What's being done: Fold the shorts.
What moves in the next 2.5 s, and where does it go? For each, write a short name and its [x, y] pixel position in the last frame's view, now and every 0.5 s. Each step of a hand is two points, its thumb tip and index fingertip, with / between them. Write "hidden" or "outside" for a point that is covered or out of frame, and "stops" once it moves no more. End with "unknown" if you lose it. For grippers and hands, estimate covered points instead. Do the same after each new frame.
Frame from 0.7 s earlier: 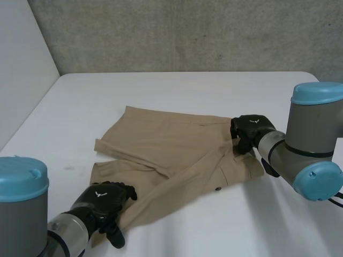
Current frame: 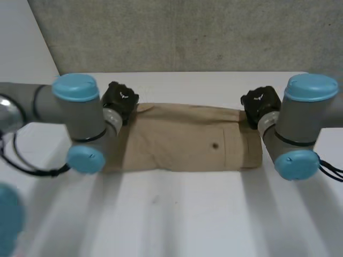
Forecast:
tan shorts: [181, 138] [178, 135] [178, 135] [197, 144] [206, 143] [182, 155]
left robot hand: [132, 114]/[137, 98] [139, 102]/[146, 72] [117, 142]/[120, 99] [114, 150]/[117, 107] [110, 148]/[113, 102] [122, 131]/[126, 81]
right robot hand: [249, 117]/[243, 100] [250, 100]/[240, 81] [247, 166]/[237, 135] [281, 152]/[275, 138] [208, 125]/[188, 101] [193, 130]/[176, 81]

